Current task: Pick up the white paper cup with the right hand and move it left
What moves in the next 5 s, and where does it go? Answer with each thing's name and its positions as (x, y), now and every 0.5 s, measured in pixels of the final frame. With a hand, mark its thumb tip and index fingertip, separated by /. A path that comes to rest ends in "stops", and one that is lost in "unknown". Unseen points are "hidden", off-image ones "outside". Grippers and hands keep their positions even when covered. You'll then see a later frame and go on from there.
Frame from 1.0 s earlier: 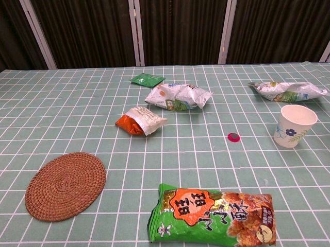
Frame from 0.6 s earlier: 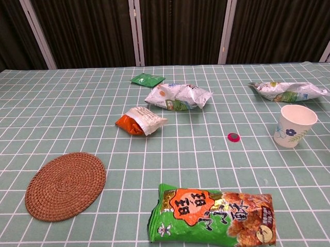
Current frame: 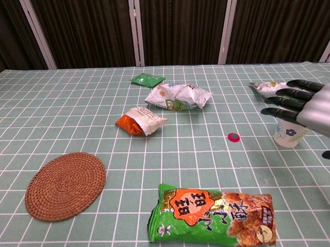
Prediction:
white floral paper cup: (294, 126) (294, 126) (294, 126) (295, 124) (292, 118) (280, 127) (260, 138) (267, 151) (269, 156) (270, 160) hidden
right robot hand: (322, 155)/(261, 112) (290, 145)/(241, 127) (296, 141)/(256, 125) (295, 137)/(264, 125) (290, 129)/(262, 113) (277, 137)/(254, 117) (257, 150)/(232, 121) (279, 167)/(236, 114) (294, 187)/(230, 144) (275, 174)/(224, 160) (265, 171)/(221, 160)

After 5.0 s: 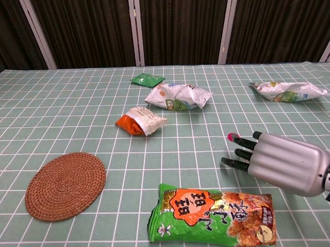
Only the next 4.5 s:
white floral paper cup: hidden (261, 144) (253, 125) (238, 110) (226, 110) (227, 115) (232, 121) (238, 128) stops
right robot hand: (265, 171)/(221, 160) (260, 160)/(220, 147) (248, 137)/(218, 113) (229, 118)/(213, 85) (214, 116)/(206, 84) (217, 121)/(207, 88) (221, 130)/(210, 88) (234, 131)/(223, 77) (250, 121)/(239, 57) outside

